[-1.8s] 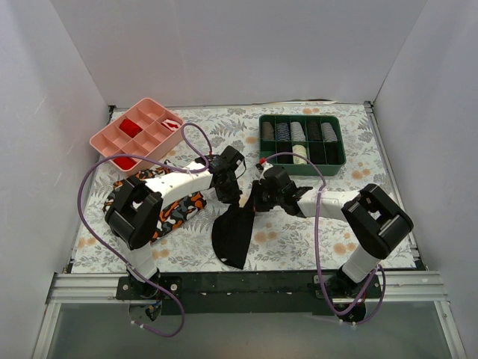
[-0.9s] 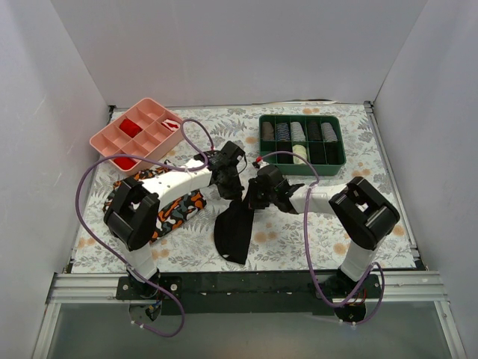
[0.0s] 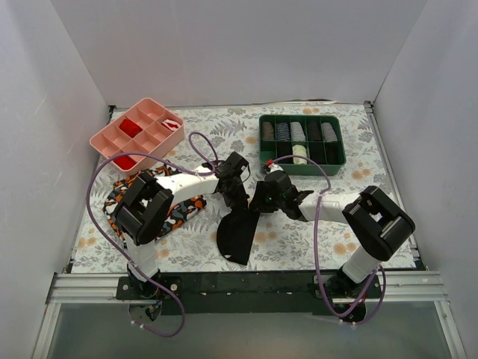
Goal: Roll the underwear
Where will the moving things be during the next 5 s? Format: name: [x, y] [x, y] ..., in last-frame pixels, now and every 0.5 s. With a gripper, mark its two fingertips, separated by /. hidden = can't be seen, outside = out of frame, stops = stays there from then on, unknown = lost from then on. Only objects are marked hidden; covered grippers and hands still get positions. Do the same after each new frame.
black underwear with beige waistband: [238, 231] [240, 230] [242, 228] [243, 230] [244, 231] [244, 232] stops
robot's left gripper: [245, 209]/[247, 208] [248, 209]/[250, 208] [253, 203]/[256, 202] [256, 210]/[258, 209] [257, 210]/[260, 208] [258, 210]/[265, 208] [262, 210]/[270, 207] [266, 201]/[273, 199] [244, 190]/[252, 188] [222, 210]/[239, 208] [227, 214]/[243, 213]
robot's right gripper: [249, 206]/[253, 206] [259, 207]/[259, 207] [260, 210]/[260, 210] [261, 210]/[261, 210] [266, 207]/[271, 207] [272, 205]/[277, 206] [274, 203]/[279, 204] [273, 202]/[278, 203] [262, 202]/[269, 204] [257, 202]/[266, 204] [256, 201]/[265, 203]

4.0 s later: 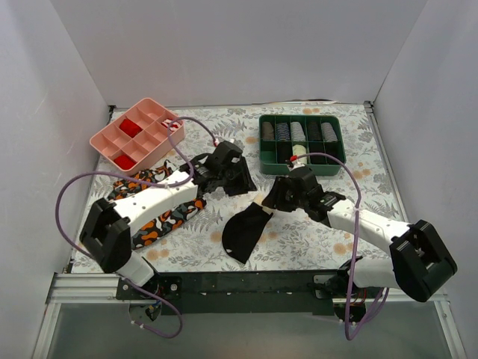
black underwear with beige waistband: [246, 231] [247, 232] [248, 232] [249, 233] [250, 233] [251, 234] [253, 234] [254, 235] stops
robot's left gripper: [247, 191]/[255, 188] [222, 210]/[238, 207] [227, 214]/[243, 213] [227, 213]/[244, 212] [233, 218]/[243, 218] [239, 222]/[243, 222] [243, 228]/[247, 228] [236, 225]/[249, 227] [229, 212]/[249, 221] [236, 223]/[254, 235] [237, 218]/[251, 225]

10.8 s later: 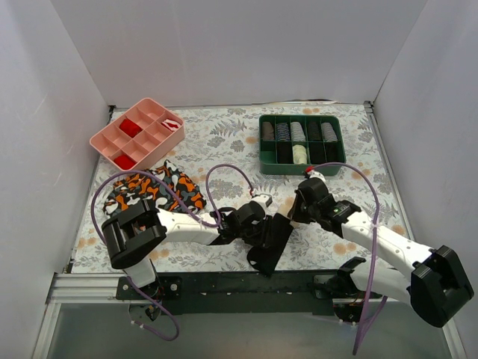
black underwear with beige waistband: [270, 242] [269, 240] [268, 238] [267, 236] [266, 234] [265, 233] [263, 231] [262, 229] [261, 227] [260, 225] [259, 223]
robot's left gripper: [264, 240]/[272, 242] [264, 236]/[273, 239] [274, 245]/[282, 248] [276, 248]/[282, 250] [264, 234]/[271, 235] [247, 219]/[256, 222] [247, 207]/[262, 210] [235, 239]/[248, 239] [234, 237]/[247, 235] [231, 229]/[244, 226] [237, 212]/[250, 210]
robot's right gripper: [289, 214]/[289, 214] [289, 218]/[289, 218] [294, 225]/[294, 225] [296, 224]/[296, 224] [294, 225]/[294, 225] [286, 225]/[287, 225] [284, 188]/[286, 188] [274, 187]/[276, 186] [274, 193]/[276, 193] [278, 204]/[279, 204] [279, 224]/[281, 223]

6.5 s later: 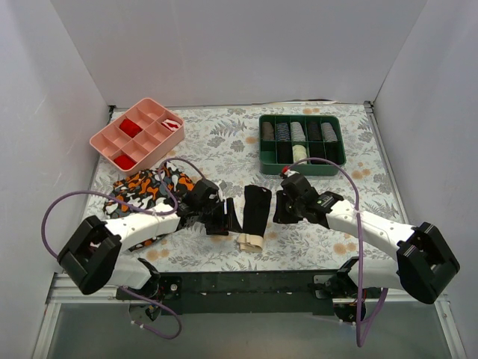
robot's left gripper: [228, 233]/[242, 231] [235, 234]/[249, 231] [237, 242]/[251, 240] [238, 240]/[248, 238] [243, 236]/[246, 235] [247, 234]/[250, 233] [247, 242]/[250, 241] [247, 245]/[255, 243] [232, 239]/[246, 236] [225, 234]/[240, 230] [227, 233]/[243, 230]
robot's right gripper: [274, 219]/[276, 219] [272, 220]/[275, 220] [272, 220]/[275, 220] [271, 223]/[273, 223] [271, 227]/[274, 227] [270, 228]/[273, 228] [268, 230]/[270, 230] [272, 231]/[274, 231] [265, 222]/[267, 222] [251, 232]/[252, 232] [250, 238]/[251, 238]

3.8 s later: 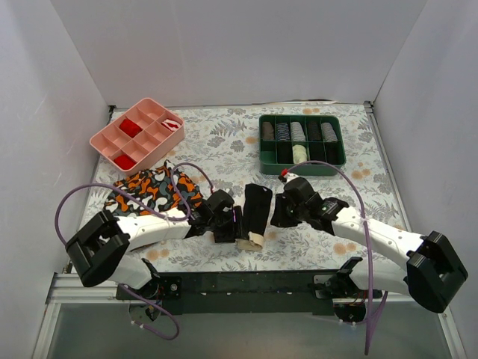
black underwear with beige waistband: [255, 216] [255, 216] [255, 216] [254, 217] [254, 217] [254, 217] [253, 217] [252, 220] [246, 217] [243, 216] [242, 218]
robot's left gripper: [235, 240]/[248, 238] [226, 235]/[241, 232] [223, 233]/[239, 229] [234, 232]/[251, 229] [244, 230]/[254, 228] [246, 235]/[249, 235] [247, 236]/[248, 236] [243, 239]/[245, 239] [230, 235]/[232, 235] stops
robot's right gripper: [271, 222]/[273, 222] [253, 229]/[255, 229] [251, 237]/[252, 237] [250, 238]/[251, 237] [251, 237]/[252, 237] [251, 237]/[252, 237] [251, 239]/[258, 235] [263, 234]/[271, 226] [254, 260]/[260, 246] [241, 255]/[246, 239] [233, 258]/[237, 242]

